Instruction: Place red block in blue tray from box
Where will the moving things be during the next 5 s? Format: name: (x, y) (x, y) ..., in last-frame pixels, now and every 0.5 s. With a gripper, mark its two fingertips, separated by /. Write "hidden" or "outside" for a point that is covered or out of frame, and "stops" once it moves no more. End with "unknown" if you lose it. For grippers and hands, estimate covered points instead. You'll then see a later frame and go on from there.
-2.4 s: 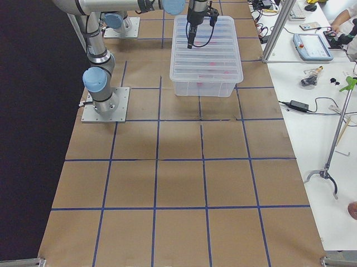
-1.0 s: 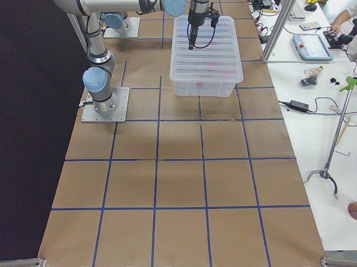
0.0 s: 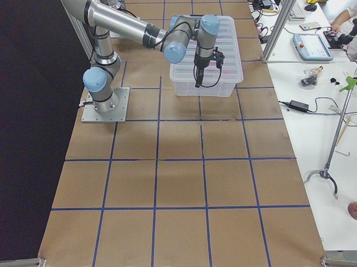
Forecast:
clear plastic box lid: (205, 47) (205, 47) (205, 47) (206, 54) (206, 61) (207, 65) (207, 69) (208, 74) stops
robot's left gripper: outside outside outside outside outside outside outside outside outside (197, 3)/(184, 3) (204, 19)/(191, 19)
robot's right gripper: (198, 74)/(197, 87) (196, 77)/(196, 89) (195, 81)/(196, 93) (196, 88)/(197, 101) (195, 97)/(197, 110) (197, 107)/(200, 120) (199, 112)/(203, 126) (201, 110)/(205, 124) (204, 82)/(205, 96) (202, 49)/(200, 62) (196, 36)/(193, 48)

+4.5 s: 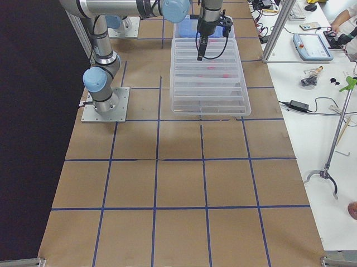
red block: hidden hidden hidden hidden hidden (201, 36) hidden hidden hidden (199, 13) hidden
robot's left gripper: (198, 4)/(184, 4) (204, 20)/(191, 20) (206, 32)/(194, 32) (205, 41)/(193, 40) (202, 45)/(191, 44) (201, 42)/(197, 41) (204, 25)/(199, 26) (205, 11)/(200, 11) (203, 8)/(199, 8) (200, 16)/(195, 16) (198, 22)/(194, 22)
robot's right gripper: (201, 47)/(200, 60) (195, 36)/(193, 48) (194, 37)/(191, 48) (194, 37)/(192, 49) (195, 37)/(192, 48) (195, 37)/(192, 48) (195, 38)/(193, 50) (198, 55)/(197, 68) (198, 84)/(197, 99) (200, 113)/(200, 129) (199, 121)/(198, 137)

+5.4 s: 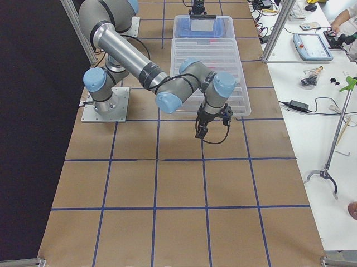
clear plastic box lid: (208, 74) (208, 70) (207, 66) (207, 62) (206, 57) (206, 53) (206, 50) stops
robot's left gripper: (198, 23)/(194, 23) (203, 18)/(192, 17) (203, 3)/(191, 2) outside outside outside outside stops
robot's right gripper: (196, 119)/(194, 135) (195, 113)/(193, 129) (195, 106)/(194, 122) (194, 101)/(193, 117) (193, 95)/(192, 110) (194, 90)/(193, 105) (196, 83)/(195, 97) (197, 80)/(197, 94) (199, 67)/(199, 80) (193, 45)/(192, 57) (193, 38)/(192, 49)

